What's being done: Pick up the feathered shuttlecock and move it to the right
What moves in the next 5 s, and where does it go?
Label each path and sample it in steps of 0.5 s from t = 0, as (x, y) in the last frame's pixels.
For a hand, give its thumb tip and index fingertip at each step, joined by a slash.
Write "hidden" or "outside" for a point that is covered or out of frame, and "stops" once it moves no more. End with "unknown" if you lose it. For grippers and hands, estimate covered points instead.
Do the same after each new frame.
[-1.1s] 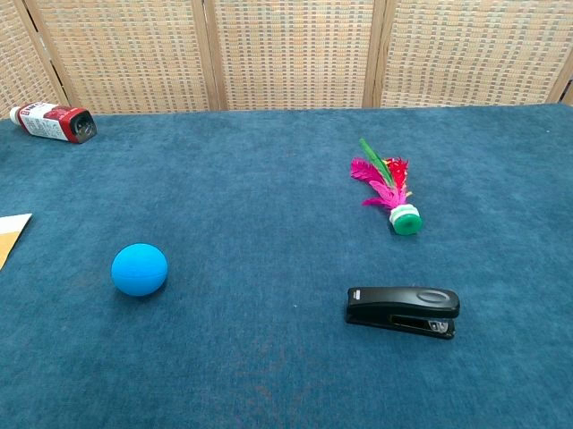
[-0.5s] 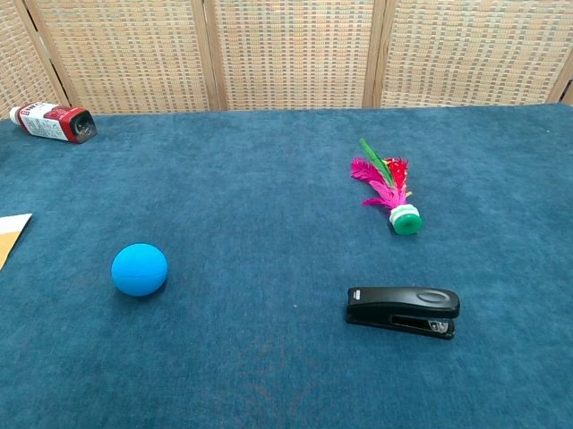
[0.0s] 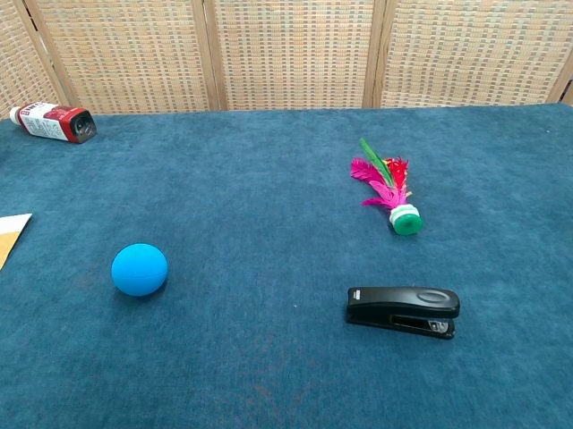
feathered shuttlecock: (389, 189) (389, 189) (389, 189) (389, 189) (389, 189) (388, 189) (388, 191) (388, 192) (390, 194) (393, 195) (391, 176)
right robot hand: outside outside (482, 168)/(473, 100) (406, 171)/(406, 119) (368, 177)/(372, 133) (357, 180)/(362, 146) (358, 180)/(363, 156) (362, 174)/(365, 160) (368, 172)/(371, 163) (373, 168)/(376, 161) (381, 142)/(382, 135)

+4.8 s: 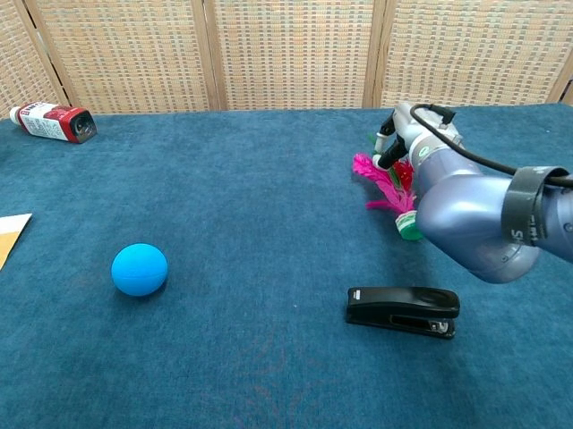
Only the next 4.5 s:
feathered shuttlecock: (393, 189) (388, 155) (450, 120) (476, 100) (505, 90) (514, 99) (502, 144) (510, 147) stops
right robot hand: (376, 158)/(378, 151) (388, 117)/(389, 112) (453, 78)/(456, 72) (495, 62)/(498, 56) (529, 55)/(533, 49) (544, 56)/(548, 49) (543, 64)/(545, 51) (539, 56)/(542, 37) (550, 92)/(567, 61) outside

